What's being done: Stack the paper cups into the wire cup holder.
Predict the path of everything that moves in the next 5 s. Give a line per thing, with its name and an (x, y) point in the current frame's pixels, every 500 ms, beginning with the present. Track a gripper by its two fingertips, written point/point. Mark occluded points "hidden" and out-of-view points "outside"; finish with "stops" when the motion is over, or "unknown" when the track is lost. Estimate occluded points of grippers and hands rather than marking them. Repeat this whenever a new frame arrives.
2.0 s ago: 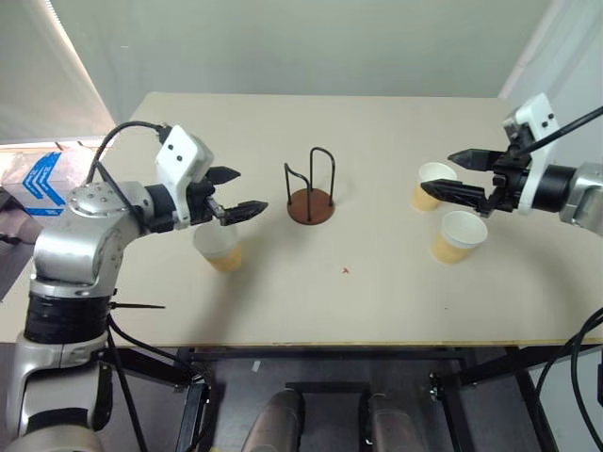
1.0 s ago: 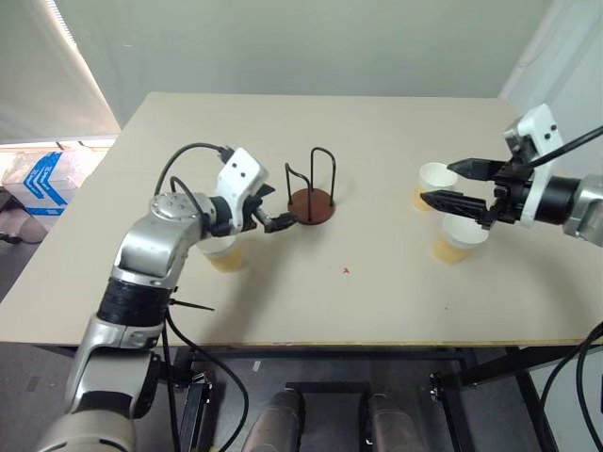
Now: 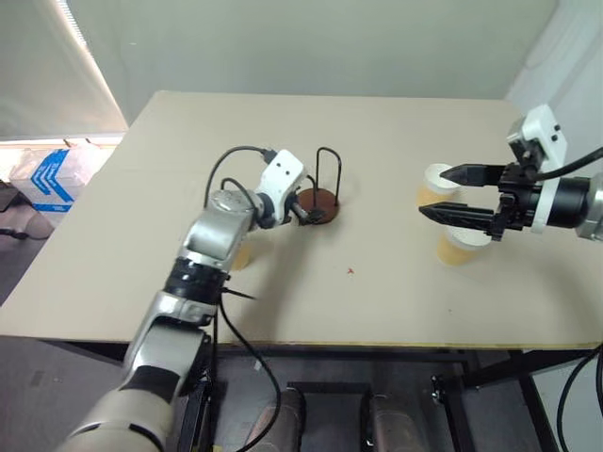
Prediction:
wire cup holder with wooden base: (317, 194) (315, 195) (313, 196) (335, 212) (351, 232) (368, 251) (374, 259) stops
yellow and white paper cup: (438, 187) (440, 187) (443, 187) (447, 188) (445, 189) (444, 189) (442, 189) (439, 188) (437, 187) (436, 186) (436, 170)
left gripper: (305, 188)/(326, 214) (309, 190)/(323, 206) (313, 191)/(320, 199) (335, 204)/(338, 214) (343, 221)/(346, 241) (351, 238)/(354, 268) (339, 228)/(340, 262) (317, 198)/(322, 235) (309, 193)/(315, 230) (303, 195)/(311, 233) (302, 202)/(309, 239)
right gripper: (439, 174)/(418, 208) (443, 174)/(421, 208) (446, 173)/(423, 207) (463, 177)/(439, 213) (471, 180)/(447, 218) (479, 184)/(454, 223) (473, 175)/(450, 214) (452, 160)/(435, 197) (443, 164)/(434, 194) (432, 172)/(431, 192) (437, 172)/(433, 179)

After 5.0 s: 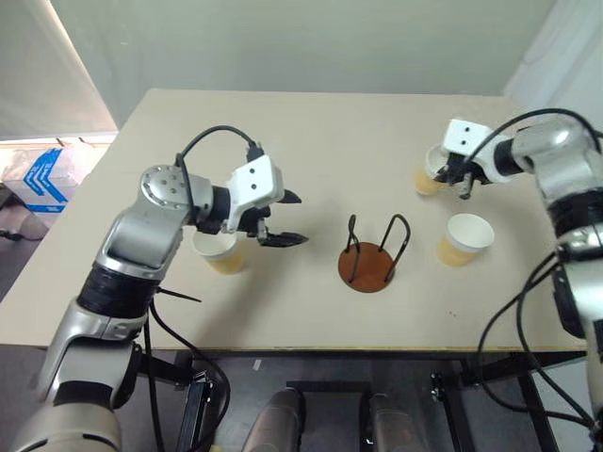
yellow and white paper cup: (436, 170) (398, 159) (387, 196) (366, 240) (372, 244) (371, 244) (368, 243) (367, 243) (367, 243) (367, 243) (372, 245)
yellow and white paper cup: (219, 248) (217, 247) (217, 247) (217, 247) (217, 247) (215, 246) (212, 247) (211, 247) (210, 245) (259, 212) (337, 181)
left gripper: (302, 202)/(309, 239) (304, 203)/(310, 242) (305, 202)/(310, 240) (303, 201)/(308, 239) (270, 176)/(275, 221) (187, 201)/(189, 243) (197, 226)/(192, 267) (211, 242)/(207, 266) (212, 253)/(214, 261) (255, 218)/(262, 230) (325, 185)/(333, 202)
right gripper: (437, 172)/(433, 179) (403, 173)/(400, 183) (395, 212)/(395, 220) (387, 206)/(396, 234) (389, 148)/(381, 187) (389, 158)/(382, 197) (388, 161)/(381, 200) (388, 164)/(381, 203) (386, 170)/(381, 207) (399, 173)/(393, 211) (423, 203)/(423, 248)

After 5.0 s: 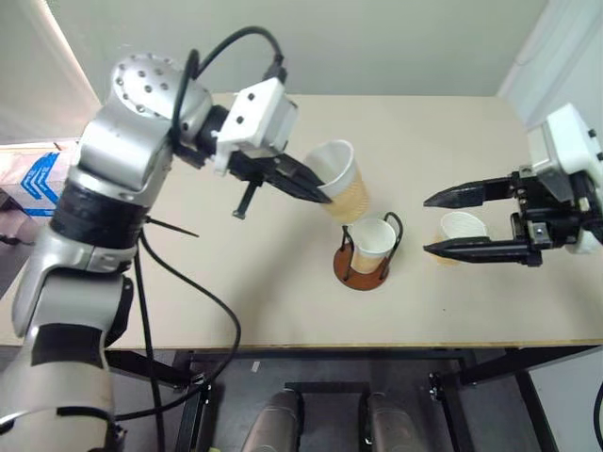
wire cup holder with wooden base: (366, 257) (372, 260) (378, 263) (382, 261) (381, 260) (381, 260) (377, 257) (375, 256) stops
yellow and white paper cup: (372, 245) (380, 248) (385, 250) (387, 248) (385, 248) (385, 248) (381, 245) (379, 244) (377, 244) stops
yellow and white paper cup: (337, 181) (379, 190) (391, 214) (393, 223) (388, 241) (388, 241) (383, 239) (381, 238) (379, 238) stops
yellow and white paper cup: (460, 237) (467, 241) (473, 244) (474, 244) (474, 244) (474, 244) (468, 241) (460, 239) (436, 227) (411, 214) (392, 212)
left gripper: (325, 185)/(333, 202) (367, 194)/(371, 210) (382, 218)/(383, 233) (382, 230)/(380, 241) (416, 178)/(387, 218) (342, 125)/(340, 169) (313, 136)/(320, 177) (304, 145)/(312, 185) (302, 166)/(306, 207) (299, 188)/(300, 230) (299, 200)/(298, 241)
right gripper: (423, 203)/(423, 248) (448, 197)/(443, 244) (502, 190)/(493, 238) (502, 196)/(493, 242) (497, 198)/(485, 242) (500, 218)/(489, 251) (474, 228)/(468, 257) (462, 242)/(457, 267) (437, 235)/(433, 254) (413, 228)/(408, 242) (395, 227)/(391, 236)

